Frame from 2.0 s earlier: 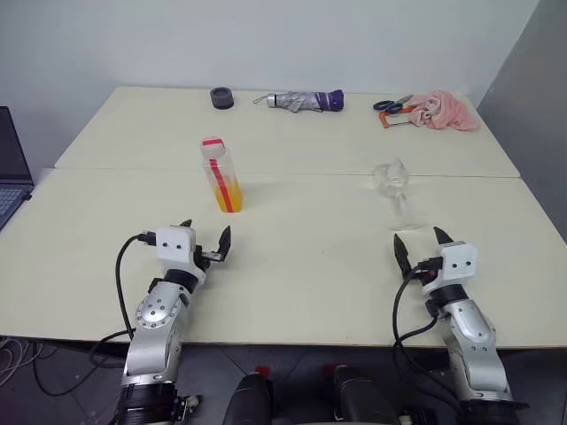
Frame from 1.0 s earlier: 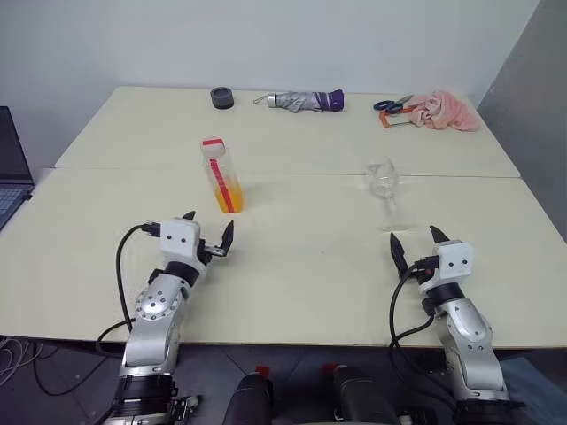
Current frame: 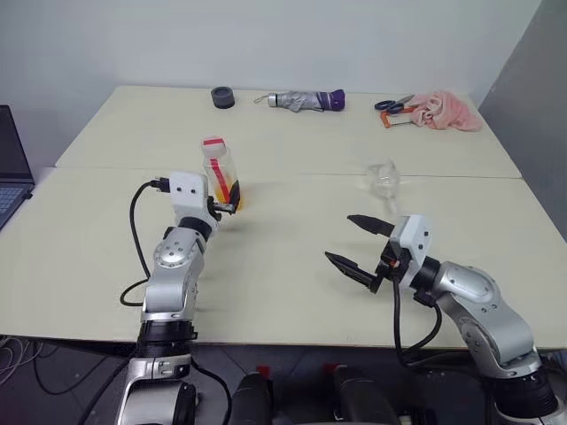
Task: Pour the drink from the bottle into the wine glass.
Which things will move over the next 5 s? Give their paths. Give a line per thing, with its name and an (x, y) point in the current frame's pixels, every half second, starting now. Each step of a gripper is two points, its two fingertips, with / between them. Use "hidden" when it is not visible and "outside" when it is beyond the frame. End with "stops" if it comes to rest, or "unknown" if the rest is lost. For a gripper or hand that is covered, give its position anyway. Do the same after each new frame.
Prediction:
clear bottle with orange drink: (222, 178) (222, 178) (224, 178) (227, 177) (234, 179) (242, 180) (243, 181) (244, 182) (245, 182) (245, 182) (250, 182)
bottle cap with red stripe: (213, 146) (213, 146) (216, 145) (222, 145) (227, 147) (233, 148) (235, 150) (237, 151) (238, 151) (239, 151) (245, 150)
left gripper: (198, 177)/(237, 180) (200, 165)/(240, 166) (205, 159)/(240, 160) (212, 158)/(239, 159) (218, 158)/(246, 160) (225, 158)/(255, 161) (225, 158)/(260, 163) (226, 158)/(265, 163) (229, 158)/(261, 162) (231, 158)/(259, 161) (237, 157)/(264, 161)
right gripper: (324, 251)/(346, 217) (315, 255)/(336, 218) (310, 256)/(330, 218) (310, 255)/(330, 217) (310, 254)/(330, 217) (310, 255)/(330, 217) (311, 255)/(330, 217) (311, 255)/(330, 217) (310, 255)/(330, 217) (310, 254)/(330, 217) (315, 243)/(337, 208)

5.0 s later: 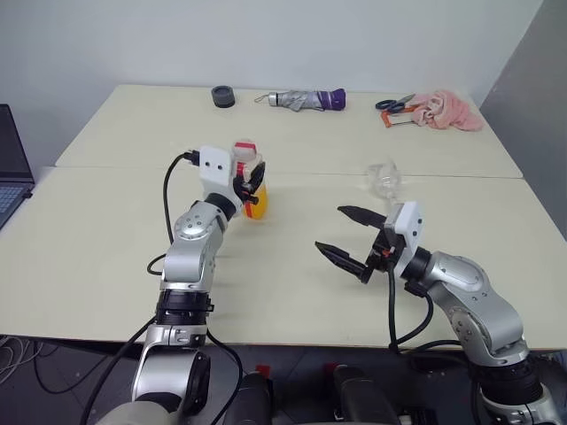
clear bottle with orange drink: (250, 182) (256, 183) (275, 189) (310, 207) (324, 218) (332, 221) (333, 224) (332, 219) (333, 216) (332, 215) (329, 221)
bottle cap with red stripe: (245, 150) (252, 151) (272, 156) (309, 173) (326, 187) (336, 194) (337, 195) (333, 187) (335, 186) (335, 187) (332, 190)
left gripper: (237, 157)/(264, 161) (245, 157)/(271, 163) (268, 161)/(293, 171) (314, 178)/(331, 194) (334, 191)/(345, 213) (342, 199)/(352, 221) (342, 201)/(353, 223) (341, 194)/(353, 215) (342, 191)/(354, 213) (341, 191)/(353, 213) (338, 199)/(346, 222)
right gripper: (315, 243)/(337, 208) (315, 240)/(338, 206) (324, 245)/(347, 209) (322, 228)/(348, 194) (308, 210)/(337, 180) (304, 198)/(334, 174) (316, 203)/(330, 180) (319, 207)/(344, 173) (317, 195)/(340, 171) (315, 187)/(334, 171) (310, 206)/(319, 179)

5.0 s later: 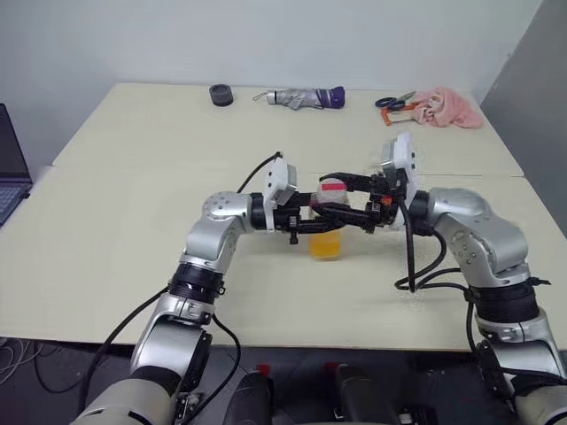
left gripper: (338, 199)/(346, 222) (342, 190)/(355, 212) (344, 189)/(358, 211) (344, 188)/(358, 210) (336, 194)/(346, 218) (336, 198)/(345, 222) (335, 197)/(344, 221) stops
right gripper: (310, 206)/(319, 179) (312, 197)/(345, 171) (314, 182)/(356, 162) (320, 180)/(348, 168) (312, 196)/(322, 174) (311, 201)/(326, 169) (308, 193)/(334, 160) (307, 189)/(340, 155) (315, 194)/(346, 160) (322, 200)/(352, 165) (322, 202)/(353, 167)

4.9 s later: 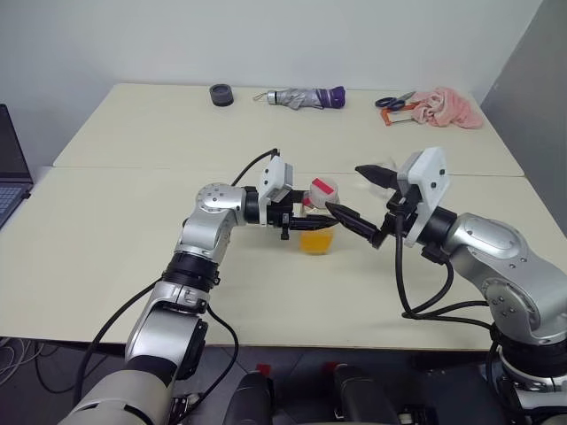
right gripper: (324, 203)/(354, 168) (315, 199)/(347, 163) (307, 195)/(339, 158) (310, 195)/(342, 160) (313, 199)/(345, 164) (314, 201)/(346, 167) (315, 204)/(346, 170) (315, 210)/(344, 175) (315, 217)/(342, 180) (314, 211)/(338, 179) (310, 202)/(330, 175)

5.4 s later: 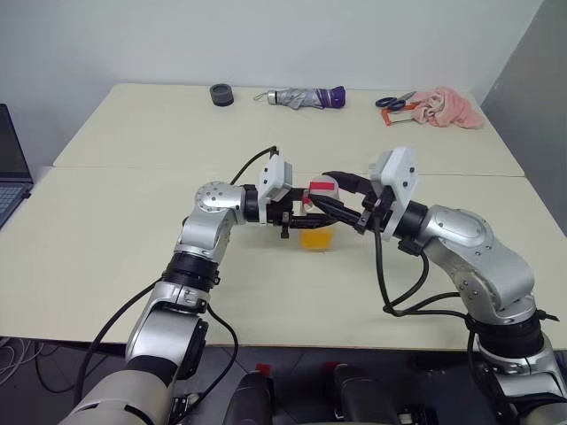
clear bottle with orange drink: (319, 216) (311, 210) (303, 203) (253, 176) (203, 167) (193, 172) (192, 173) (192, 173) (192, 173) (183, 174) (183, 174)
bottle cap with red stripe: (323, 189) (359, 218) (404, 258) (429, 282) hidden hidden hidden hidden (435, 283) stops
left gripper: (330, 195)/(340, 219) (322, 189)/(332, 210) (311, 181)/(322, 200) (250, 155)/(270, 164) (190, 146)/(216, 149) (179, 159)/(216, 162) (203, 179)/(236, 192) (235, 200)/(259, 224) (267, 220)/(282, 257) (280, 231)/(287, 272) (285, 235)/(292, 276)
right gripper: (307, 195)/(322, 173) (340, 213)/(360, 192) (382, 238)/(409, 218) (343, 237)/(369, 205) (271, 231)/(292, 193) (259, 235)/(280, 198) (291, 219)/(307, 194) (332, 199)/(342, 187) (372, 178)/(377, 181) (379, 199)/(384, 193) (382, 210)/(386, 204)

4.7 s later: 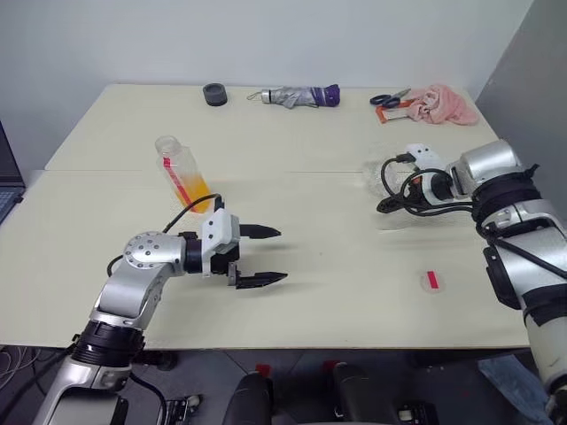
clear wine glass: (387, 196) (379, 195) (360, 152) (349, 139) (352, 165) (361, 181) (332, 186) (292, 183) (288, 186) stops
left gripper: (282, 234)/(288, 274) (287, 236)/(294, 277) (270, 222)/(284, 256) (254, 212)/(272, 241) (236, 200)/(254, 230) (231, 204)/(248, 234) (224, 202)/(243, 231) (215, 199)/(236, 228) (212, 202)/(234, 230) (215, 197)/(238, 227) (218, 192)/(242, 221)
right gripper: (377, 209)/(381, 202) (386, 211)/(390, 205) (358, 176)/(362, 172) (339, 166)/(343, 162) (339, 189)/(344, 185) (342, 206)/(347, 203) (317, 207)/(323, 204) (281, 205)/(293, 200) (271, 211)/(294, 198) (271, 219)/(297, 199) (290, 238)/(314, 216)

